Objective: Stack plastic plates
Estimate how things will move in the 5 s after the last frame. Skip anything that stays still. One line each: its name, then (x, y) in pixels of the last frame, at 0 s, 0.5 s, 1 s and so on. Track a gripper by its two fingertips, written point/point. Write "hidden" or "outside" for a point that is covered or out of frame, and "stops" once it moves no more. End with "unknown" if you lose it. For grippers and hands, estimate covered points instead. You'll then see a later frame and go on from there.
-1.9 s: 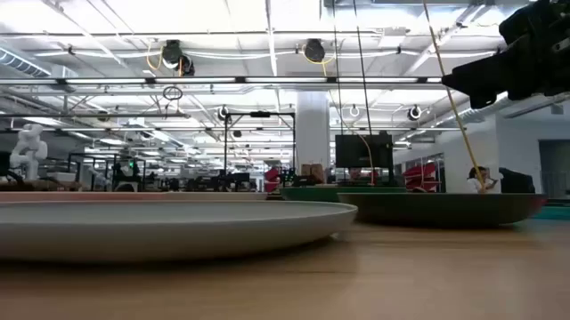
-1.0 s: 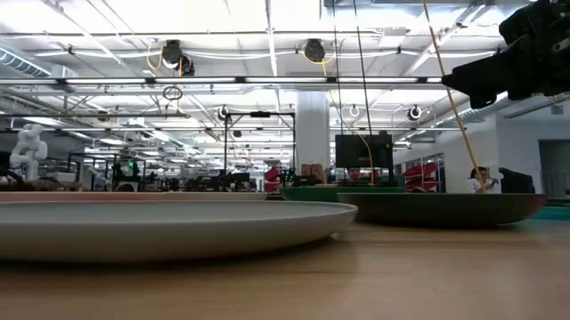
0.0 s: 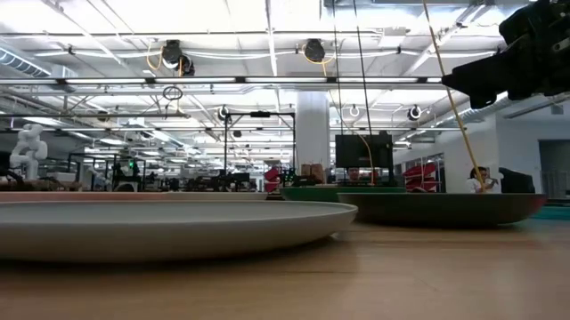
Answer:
robot's left gripper: outside outside outside outside (129, 16)/(119, 1) (127, 3)/outside outside (179, 7)/outside (258, 8)/outside (281, 94)/(288, 89) (290, 139)/(297, 135)
robot's right gripper: (453, 77)/(444, 84) (444, 73)/(438, 82) (447, 30)/(440, 42) (451, 12)/(444, 25) outside/(449, 12) outside/(438, 11) (427, 14)/(422, 26) (421, 13)/(416, 26) (421, 15)/(416, 27) (421, 17)/(417, 29) (422, 20)/(417, 32)

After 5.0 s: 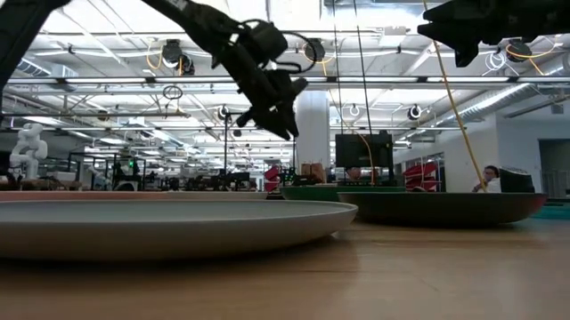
robot's left gripper: (290, 139)/(297, 135) (279, 165)/(286, 162) (281, 164)/(288, 161) (284, 163)/(284, 163) (280, 175)/(290, 171) (278, 174)/(290, 171) (278, 174)/(290, 171) (278, 175)/(290, 171) (276, 194)/(289, 192) (277, 195)/(288, 193) (278, 194)/(282, 194)

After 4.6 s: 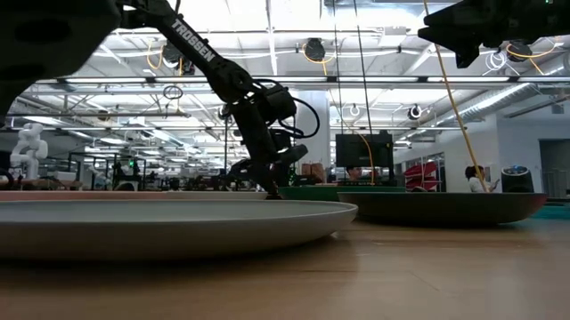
green plastic plate: (343, 196) (342, 191) (342, 185) (341, 99) (304, 32) (259, 35) (189, 105) (155, 139) (133, 169) (127, 184) (131, 188)
robot's left gripper: (277, 195)/(287, 194) (281, 193)/(282, 193) (289, 180)/(289, 179) (304, 81)/(305, 81) (260, 45)/(261, 44) (244, 38)/(244, 38) (208, 86)/(208, 86) (204, 82)/(204, 82) (215, 83)/(214, 82) (170, 91)/(168, 93) (161, 29)/(159, 29)
robot's right gripper: (422, 25)/(417, 36) (422, 25)/(417, 36) (422, 25)/(417, 36) (423, 30)/(418, 40) (423, 31)/(418, 41) (423, 34)/(418, 44) (423, 35)/(419, 46) (423, 35)/(419, 45) (423, 33)/(418, 44) (417, 9)/(412, 21) (386, 28)/(383, 41)

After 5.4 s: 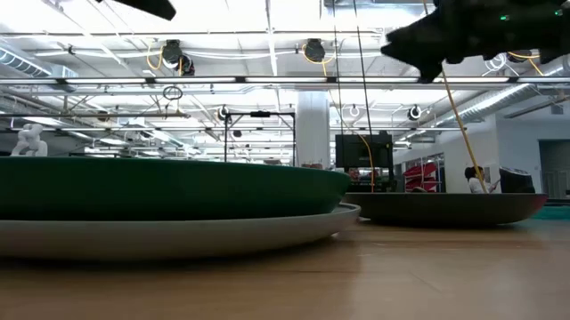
robot's left gripper: (173, 15)/(174, 13) outside outside (160, 2)/(160, 4) (140, 2)/(141, 3) outside outside (146, 7)/(142, 5) outside outside outside
robot's right gripper: (387, 37)/(382, 48) outside (378, 28)/(371, 46) (369, 79)/(368, 88) (357, 81)/(358, 88) (353, 83)/(354, 90) (352, 82)/(353, 89) (348, 97)/(350, 103) (343, 116)/(345, 121) (366, 157)/(366, 157) (368, 160)/(368, 160)

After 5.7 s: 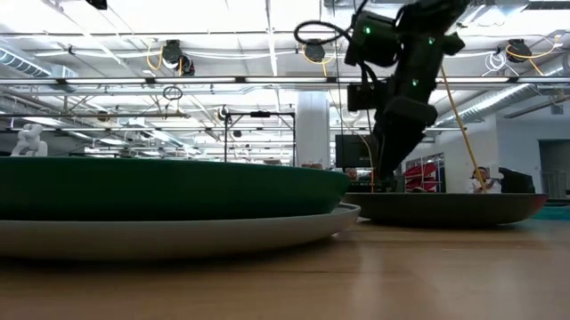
dark gray plastic plate: (442, 209) (442, 209) (442, 209) (415, 180) (381, 145) (339, 94) (264, 104) (220, 145) (176, 171) hidden hidden
robot's right gripper: (380, 179)/(378, 178) (386, 198)/(384, 195) (388, 203)/(387, 203) (386, 202)/(386, 202) (388, 155)/(388, 155) (347, 106)/(347, 106) (290, 114)/(290, 114) (259, 140)/(259, 140) (253, 139)/(258, 144) (256, 142)/(263, 144) (245, 139)/(250, 140)

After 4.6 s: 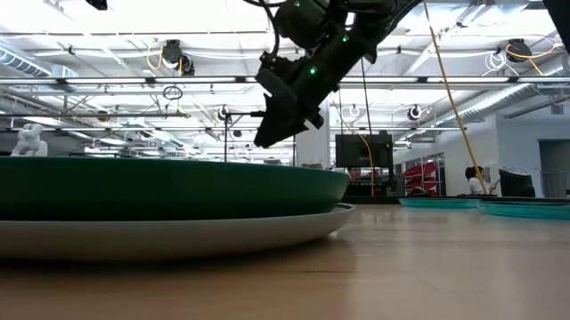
small beige plastic plate: hidden hidden hidden hidden hidden hidden hidden (259, 107) (252, 132) (225, 171) (196, 173)
robot's right gripper: (257, 142)/(263, 144) (239, 143)/(244, 144) (241, 187)/(245, 185) (244, 205)/(247, 200) (245, 203)/(246, 201) (258, 172)/(258, 172) (269, 114)/(269, 114) (280, 73)/(280, 73) (279, 50)/(277, 56) (303, 60)/(293, 71) (338, 91)/(330, 94)

